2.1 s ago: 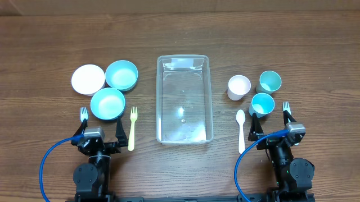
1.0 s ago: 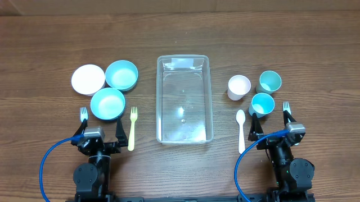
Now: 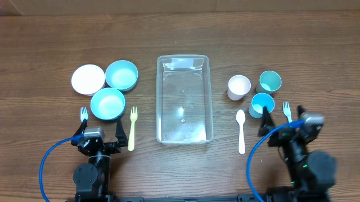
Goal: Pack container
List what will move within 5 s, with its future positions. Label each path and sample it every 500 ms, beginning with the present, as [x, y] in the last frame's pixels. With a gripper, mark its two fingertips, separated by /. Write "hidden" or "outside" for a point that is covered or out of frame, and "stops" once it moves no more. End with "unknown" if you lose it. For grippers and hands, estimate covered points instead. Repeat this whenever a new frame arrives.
blue cup: [262, 105] [262, 105] [262, 105] [262, 105] [262, 105] [262, 105] [262, 105] [260, 105] [260, 103] [249, 97] [212, 88]
robot's right gripper: [266, 105]/[299, 105] [264, 89]/[298, 92] [260, 87]/[290, 93] [268, 106]/[294, 118] [269, 98]/[292, 107] [259, 101]/[282, 105] [262, 102]/[277, 104] [265, 104]/[272, 106] [269, 107]/[269, 107] [270, 92]/[270, 92] [220, 74]/[220, 74]

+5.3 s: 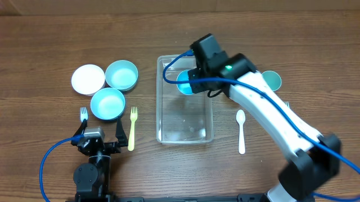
green cup: [269, 83] [269, 83] [269, 83] [269, 83] [269, 83] [269, 83] [269, 83] [269, 83] [267, 84] [271, 77] [232, 63]
robot's right gripper: [198, 81]/[199, 80] [192, 76]/[193, 76] [192, 83]/[193, 83] [187, 83]/[204, 81] [195, 67]/[213, 64] [249, 68]/[264, 69] [285, 68]/[299, 73] [272, 85]/[284, 89] [274, 90]/[276, 90] [280, 82]/[280, 82] [244, 63]/[244, 63]

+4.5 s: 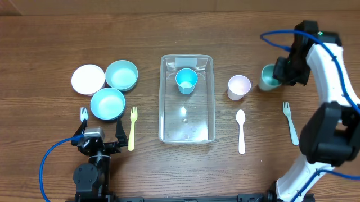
green cup: [271, 77] [232, 63] [196, 66] [186, 70] [187, 70] [186, 75] [186, 77] stops
pale pink cup: [238, 88] [238, 88] [238, 88] [238, 88] [238, 88] [238, 88] [238, 88] [238, 88] [238, 88] [240, 86] [238, 68]
robot's right gripper: [280, 82]/[280, 82] [244, 63]/[244, 63] [202, 66]/[202, 66] [197, 71]/[197, 71] [199, 69]/[199, 69] [198, 73]/[198, 73] [190, 75]/[209, 72] [247, 66]/[267, 69] [244, 87]/[258, 89] [250, 88]/[250, 88] [255, 68]/[255, 68]

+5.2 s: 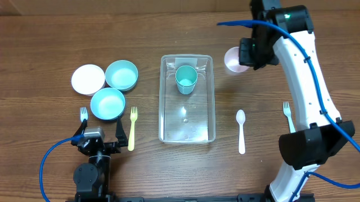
pale pink cup: [237, 61] [212, 65] [197, 69] [186, 72] stops
robot's right gripper: [247, 63]/[247, 63] [210, 65]/[210, 65] [201, 67]/[201, 67] [192, 71]/[207, 69] [200, 75]/[224, 72] [247, 80]/[278, 84] [239, 129]/[265, 133] [237, 127]/[257, 130] [238, 129]/[256, 131] [238, 131]/[256, 133] [242, 132]/[251, 133]

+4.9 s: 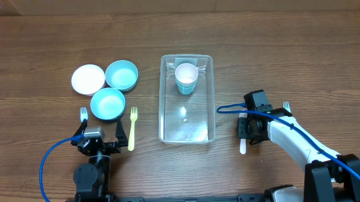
white plastic spoon: [243, 131] [247, 133] [250, 114] [233, 106] [219, 104] [207, 109] [203, 112] [201, 115] stops
robot's right gripper: [242, 132]/[252, 133] [245, 135]/[249, 135] [249, 116]/[251, 116] [241, 98]/[244, 98] [212, 103]/[215, 102] [202, 108]/[205, 107] [195, 111]/[212, 107] [237, 100]/[256, 102] [291, 108]/[313, 121] [291, 109]/[318, 123] [280, 116]/[304, 128]

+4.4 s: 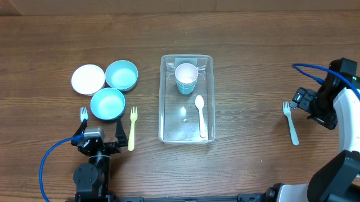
pale teal plastic fork: [291, 123] [291, 123] [290, 123] [287, 123] [281, 123] [279, 123] [279, 123] [280, 117] [268, 102] [241, 95] [216, 100]
robot's right gripper: [293, 107]/[319, 122] [282, 114]/[307, 127] [274, 115]/[298, 127] [273, 118]/[289, 127] [268, 116]/[288, 124] [272, 123]/[294, 127] [275, 123]/[290, 126] [279, 116]/[281, 117] [266, 100]/[268, 100] [235, 95]/[236, 95] [206, 98]/[207, 98]

